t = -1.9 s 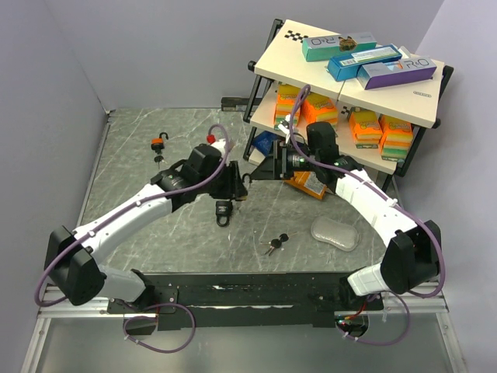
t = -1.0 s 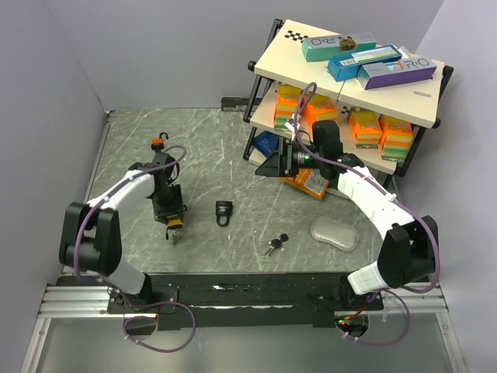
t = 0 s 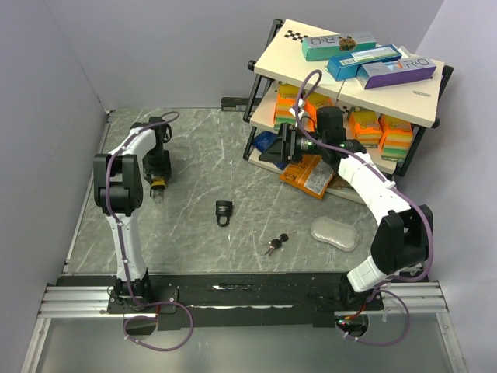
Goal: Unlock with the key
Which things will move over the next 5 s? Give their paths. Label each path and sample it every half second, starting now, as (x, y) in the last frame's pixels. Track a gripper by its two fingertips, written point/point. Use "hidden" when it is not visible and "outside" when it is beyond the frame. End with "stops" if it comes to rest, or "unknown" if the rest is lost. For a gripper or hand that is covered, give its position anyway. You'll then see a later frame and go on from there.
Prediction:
black-headed keys on a ring: (276, 242) (276, 242) (276, 242) (276, 242) (276, 242) (276, 242) (275, 243) (273, 242) (271, 229) (269, 203) (265, 173)
robot's left gripper: (152, 186)/(164, 184) (150, 184)/(164, 182) (143, 182)/(167, 179) (153, 162)/(178, 156) (203, 185)/(225, 181) (212, 199)/(234, 193) (215, 198)/(236, 193) (214, 197)/(236, 192) (214, 189)/(236, 184) (222, 166)/(239, 158) (238, 162)/(255, 157)
robot's right gripper: (260, 158)/(269, 160) (260, 158)/(269, 160) (260, 158)/(270, 160) (264, 169)/(277, 169) (264, 210)/(279, 209) (269, 237)/(284, 237) (264, 245)/(280, 246) (270, 242)/(275, 242) (271, 230)/(271, 230) (265, 198)/(265, 198) (263, 161)/(263, 161)

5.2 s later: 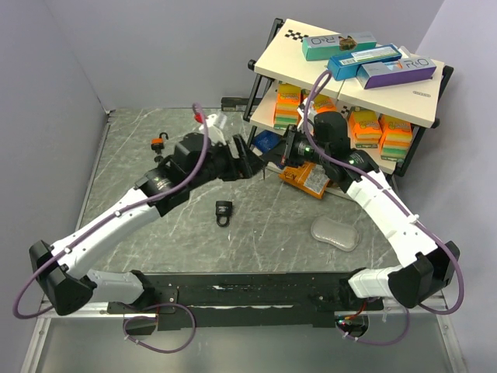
black-headed keys on a ring: (264, 163) hidden hidden hidden (255, 183) (249, 197) (253, 204) (253, 205) (261, 197) (273, 186) (278, 183)
robot's left gripper: (245, 164)/(265, 162) (257, 175)/(274, 177) (261, 175)/(268, 176) (265, 178)/(266, 178) (245, 192)/(245, 193) (245, 207)/(245, 207) (246, 212)/(246, 212) (247, 212)/(247, 212) (242, 204)/(253, 206) (223, 198)/(245, 195) (232, 212)/(255, 211)
robot's right gripper: (264, 157)/(264, 157) (266, 157)/(266, 157) (267, 159)/(267, 159) (269, 162)/(269, 162) (267, 170)/(279, 172) (261, 193)/(266, 189) (254, 197)/(256, 195) (254, 197)/(254, 197) (254, 195)/(254, 195) (276, 178)/(276, 178) (280, 176)/(280, 176)

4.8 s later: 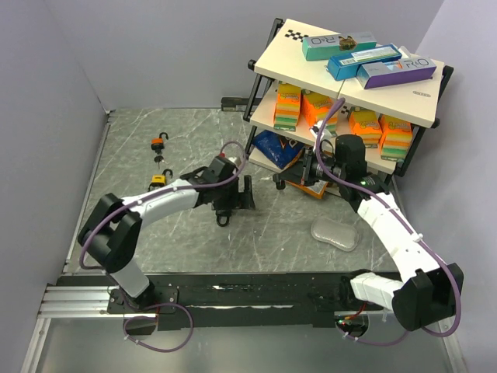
black padlock: (224, 213) (219, 212) (217, 209) (216, 204) (215, 202) (215, 202) (216, 202) (219, 200) (219, 198) (217, 200) (219, 202)
robot's left gripper: (230, 208)/(253, 207) (229, 217)/(253, 216) (216, 219)/(241, 218) (202, 216)/(227, 215) (213, 194)/(238, 193) (212, 190)/(237, 189) (206, 212)/(230, 203) (208, 201)/(231, 194) (204, 197)/(227, 192) (204, 203)/(225, 199) (212, 204)/(224, 201)

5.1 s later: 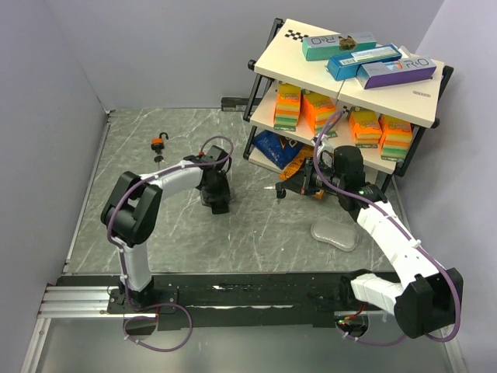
black padlock: (219, 203) (231, 189) (206, 185) (205, 192) (210, 198) (213, 200) (217, 199) stops
black-headed keys on a ring: (279, 190) (280, 190) (280, 191) (281, 192) (281, 192) (281, 192) (280, 193) (266, 194) (260, 194) hidden hidden
robot's left gripper: (214, 206)/(227, 202) (228, 190)/(241, 184) (196, 183)/(210, 185) (191, 185)/(203, 190) (204, 196)/(217, 199) (206, 202)/(220, 201) (208, 200)/(233, 196) (232, 185)/(254, 171) (246, 197)/(263, 181) (254, 196)/(260, 191) (258, 190)/(259, 190)
robot's right gripper: (282, 184)/(282, 184) (283, 183)/(283, 183) (283, 185)/(283, 185) (283, 185)/(283, 185) (284, 185)/(284, 185) (284, 185)/(284, 185) (283, 187)/(283, 187) (267, 185)/(267, 185) (259, 186)/(259, 186) (254, 187)/(254, 187) (249, 192)/(249, 192)

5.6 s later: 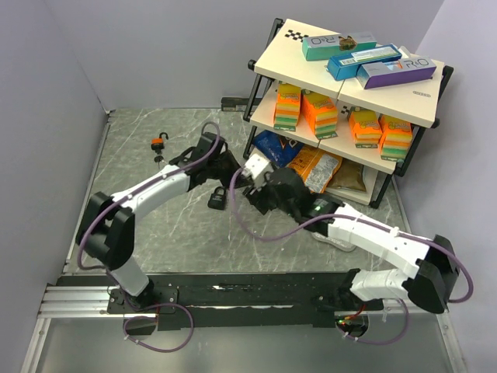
black-headed keys on a ring: (247, 192) (244, 192) (244, 183) (245, 182) (246, 183) (246, 184) (246, 185) (245, 185) (263, 180) (273, 178) (273, 178)
robot's left gripper: (254, 182)/(254, 182) (247, 171)/(247, 171) (249, 155)/(249, 155) (254, 155)/(254, 155) (255, 156)/(255, 156) (255, 157)/(255, 157) (256, 158)/(256, 158) (256, 159)/(256, 159) (224, 163)/(239, 152) (200, 197)/(225, 192) (202, 198)/(227, 198)
robot's right gripper: (254, 196)/(267, 180) (262, 175)/(270, 170) (254, 181)/(256, 180) (249, 183)/(250, 183) (253, 180)/(255, 179) (250, 185)/(252, 182) (244, 186)/(245, 184) (243, 186)/(243, 186) (266, 177)/(266, 177) (271, 178)/(271, 178) (272, 178)/(272, 178)

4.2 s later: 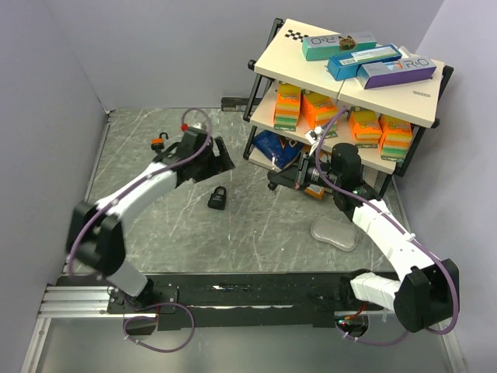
black padlock: (217, 198) (217, 198) (216, 198) (208, 195) (211, 191) (216, 190) (220, 190) stops
black-headed keys on a ring: (273, 178) (273, 178) (273, 178) (273, 181) (255, 197) (240, 210) (233, 212) (228, 214) stops
robot's left gripper: (210, 176)/(233, 167) (198, 201)/(222, 199) (203, 200)/(227, 202) (201, 197)/(214, 198) (200, 184)/(213, 187) (208, 191)/(222, 191) (212, 190)/(226, 188) (216, 192)/(230, 190) stops
robot's right gripper: (271, 178)/(271, 178) (272, 178)/(272, 178) (272, 179)/(272, 179) (271, 181)/(271, 181) (254, 198)/(254, 198) (238, 211)/(238, 211) (230, 217)/(230, 217) (227, 214)/(227, 214) stops

